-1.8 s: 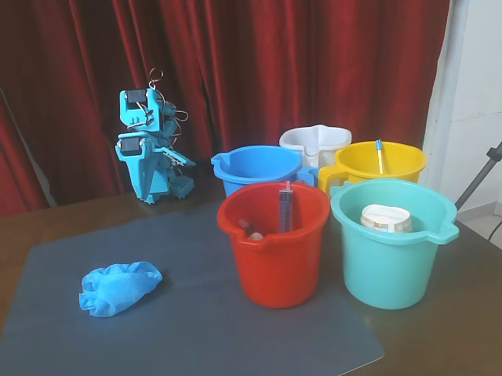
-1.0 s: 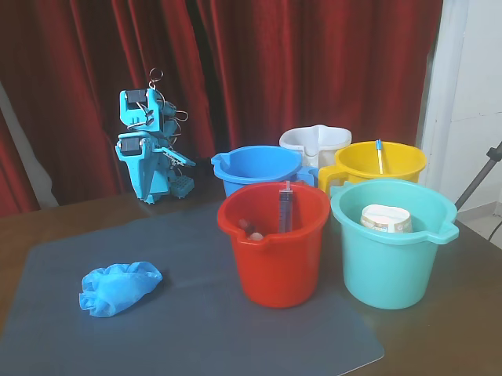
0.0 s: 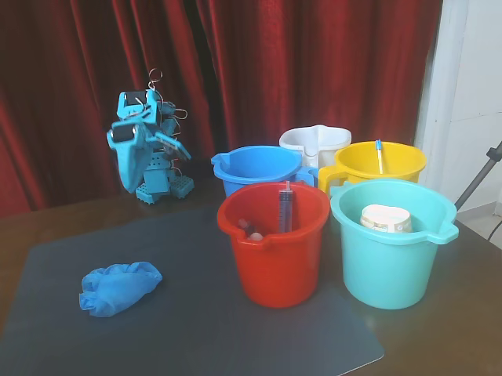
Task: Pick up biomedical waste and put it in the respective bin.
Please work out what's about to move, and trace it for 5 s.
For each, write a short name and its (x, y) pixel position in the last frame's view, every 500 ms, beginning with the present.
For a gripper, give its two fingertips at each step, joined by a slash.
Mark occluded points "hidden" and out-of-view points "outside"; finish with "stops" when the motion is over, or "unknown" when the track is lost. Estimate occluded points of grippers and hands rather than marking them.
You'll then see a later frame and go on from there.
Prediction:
crumpled blue disposable cap: (118, 288) (118, 288) (118, 288) (117, 289) (116, 289) (115, 289) (115, 289) (115, 289) (115, 289) (108, 285) (95, 252)
gripper: (131, 191)/(131, 190) (109, 147)/(109, 146) (80, 275)/(80, 275) (76, 265)/(75, 266) (90, 240)/(62, 262) (112, 241)/(92, 275) (127, 245)/(116, 288) (132, 259)/(113, 304) (139, 275)/(124, 324) (117, 281)/(109, 296) (95, 283)/(93, 284)

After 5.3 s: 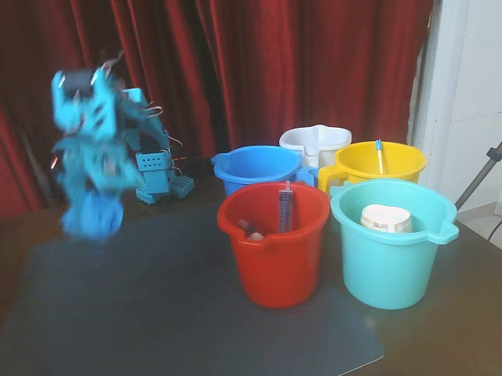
crumpled blue disposable cap: (93, 214) (247, 83) (294, 94) (340, 105) (387, 117) (387, 131) (390, 146) (400, 154) stops
gripper: (101, 231)/(98, 232) (260, 90)/(257, 91) (369, 84)/(368, 85) (400, 93)/(400, 94) (403, 115)/(403, 116) (403, 132)/(403, 133) (401, 148)/(400, 151) (408, 121)/(404, 124) (378, 137)/(375, 142) outside (157, 80)/(157, 80)

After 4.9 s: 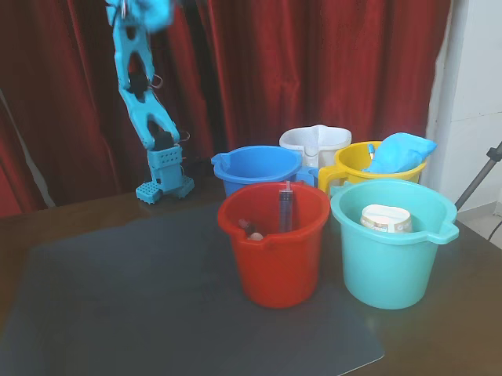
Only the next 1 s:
gripper: (173, 32)/(173, 31) (150, 167)/(150, 166) (157, 198)/(157, 198)

